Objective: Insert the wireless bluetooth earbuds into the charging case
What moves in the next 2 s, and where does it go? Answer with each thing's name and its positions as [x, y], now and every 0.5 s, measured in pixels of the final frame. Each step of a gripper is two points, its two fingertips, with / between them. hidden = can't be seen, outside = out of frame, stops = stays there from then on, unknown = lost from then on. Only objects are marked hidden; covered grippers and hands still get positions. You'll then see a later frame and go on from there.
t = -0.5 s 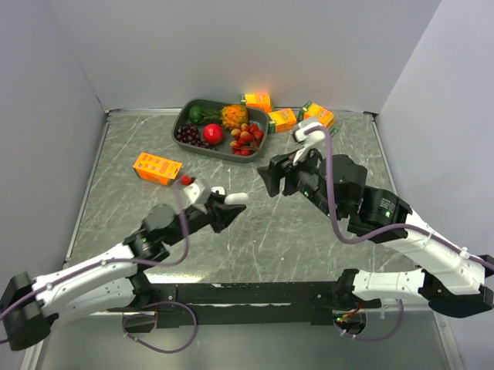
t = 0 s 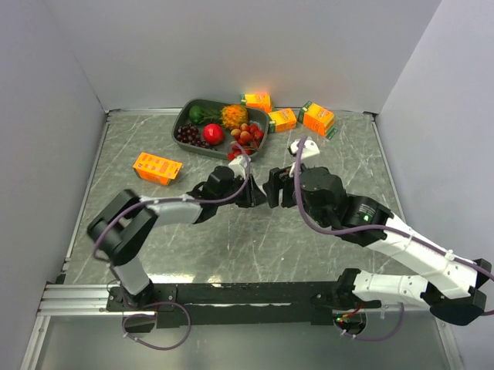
robot's left gripper: [264, 199]/[268, 200] [264, 198]/[269, 198] [261, 198]/[272, 197] [240, 206]/[253, 204] [178, 186]/[200, 178]
robot's right gripper: [264, 184]/[285, 177] [275, 187]/[296, 180] [278, 188]/[299, 181] [280, 189]/[301, 182] [278, 202]/[299, 195]

